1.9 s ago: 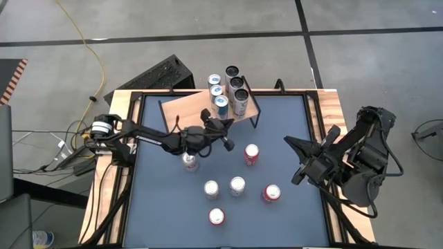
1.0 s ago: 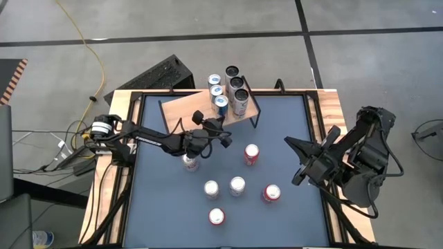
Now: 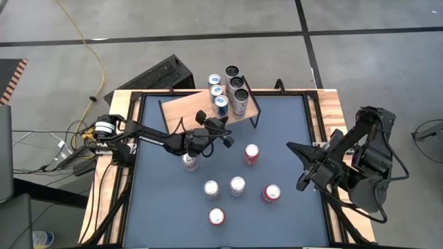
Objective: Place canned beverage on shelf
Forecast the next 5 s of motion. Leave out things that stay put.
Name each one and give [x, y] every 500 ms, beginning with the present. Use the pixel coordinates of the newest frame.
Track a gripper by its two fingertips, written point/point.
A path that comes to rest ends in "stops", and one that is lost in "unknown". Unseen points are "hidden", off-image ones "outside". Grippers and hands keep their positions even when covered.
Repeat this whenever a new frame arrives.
robot's left gripper: [228, 116]/[228, 116] [224, 119]/[224, 119] [213, 114]/[213, 114] [200, 103]/[200, 103] [207, 99]/[207, 99] [209, 98]/[209, 98] [211, 97]/[211, 97] [208, 108]/[208, 108] [192, 163]/[192, 163] [192, 187]/[191, 192] [193, 188]/[191, 195]
robot's right gripper: [290, 143]/[290, 143] [290, 143]/[290, 143] [291, 145]/[291, 145] [292, 148]/[292, 148] [291, 146]/[291, 146] [291, 146]/[291, 146] [291, 146]/[291, 146] [291, 146]/[291, 146] [277, 169]/[277, 163] [283, 204]/[282, 187] [269, 197]/[271, 181]

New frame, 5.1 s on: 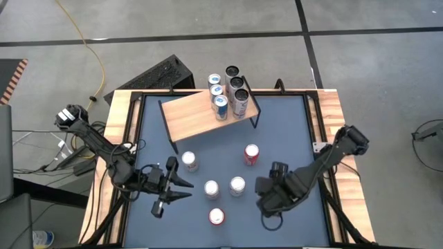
red soda can: hidden [271, 194] [271, 194] [271, 194] [270, 193] [269, 189] [266, 191] [262, 194] stops
robot's left gripper: [193, 188]/[191, 195] [197, 181]/[195, 188] [198, 185]/[196, 193] [206, 181]/[203, 197] [208, 179]/[204, 196] [210, 171]/[208, 186] [217, 173]/[213, 189] [238, 193]/[229, 209] [250, 188]/[242, 203] [256, 182]/[251, 198] [253, 186]/[245, 208]
robot's right gripper: [268, 196]/[271, 180] [274, 198]/[282, 184] [280, 204]/[289, 192] [274, 204]/[283, 189] [266, 199]/[274, 184] [264, 191]/[269, 181] [262, 202]/[266, 191] [256, 197]/[258, 184] [257, 201]/[258, 188] stops

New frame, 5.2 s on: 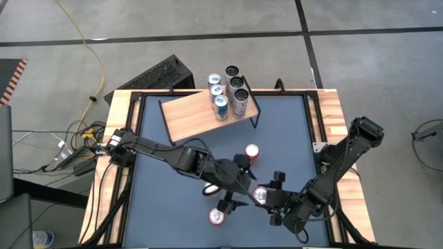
red soda can: [260, 196] [260, 196] [260, 196] [260, 197] [260, 197] [238, 168] [216, 139] [194, 110] [192, 98] [190, 91] [197, 91]
robot's left gripper: [257, 181]/[249, 205] [261, 187]/[253, 210] [265, 189]/[257, 212] [266, 190]/[260, 211] [266, 192]/[262, 208] [261, 189]/[258, 206] [236, 154]/[237, 172] [194, 98]/[201, 115] [191, 84]/[198, 96] [188, 78]/[195, 85] [195, 80]/[202, 89]
robot's right gripper: [256, 200]/[258, 187] [256, 201]/[258, 188] [256, 201]/[257, 188] [256, 201]/[257, 188] [255, 203]/[257, 187] [264, 202]/[267, 183] [270, 205]/[273, 187] [270, 205]/[273, 186] [270, 204]/[273, 185] [268, 199]/[271, 181] [267, 198]/[271, 180]

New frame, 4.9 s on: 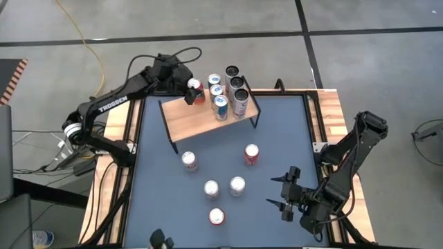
robot's left gripper: [195, 82]/[202, 90] [195, 82]/[202, 90] [196, 83]/[203, 92] [194, 82]/[203, 93] [186, 78]/[196, 89] [187, 115]/[189, 134] [208, 181]/[204, 206] [216, 202]/[215, 225] [219, 207]/[217, 230] stops

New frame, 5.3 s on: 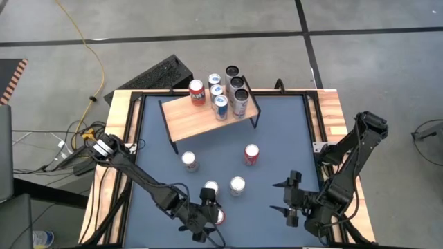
red soda can: [217, 216] [217, 215] [216, 207] [209, 172] [202, 137] [197, 108] [199, 107] stops
robot's left gripper: [222, 207]/[219, 228] [222, 210]/[220, 225] [224, 203]/[225, 219] [211, 162]/[217, 177] [195, 113]/[204, 127] [196, 95]/[204, 106] [197, 93]/[206, 102] [200, 94]/[209, 103] [198, 95]/[207, 104] stops

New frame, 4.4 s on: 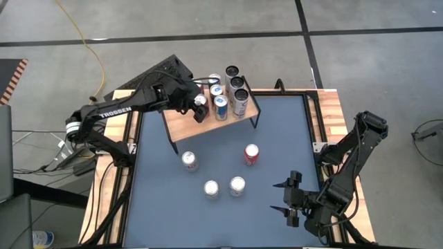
robot's left gripper: [198, 97]/[208, 107] [197, 97]/[208, 108] [190, 90]/[202, 102] [179, 109]/[188, 121] [194, 122]/[195, 123] [195, 113]/[195, 113] [199, 110]/[199, 110] [200, 112]/[200, 112] [186, 88]/[186, 88] [187, 93]/[187, 93] [190, 95]/[190, 95]

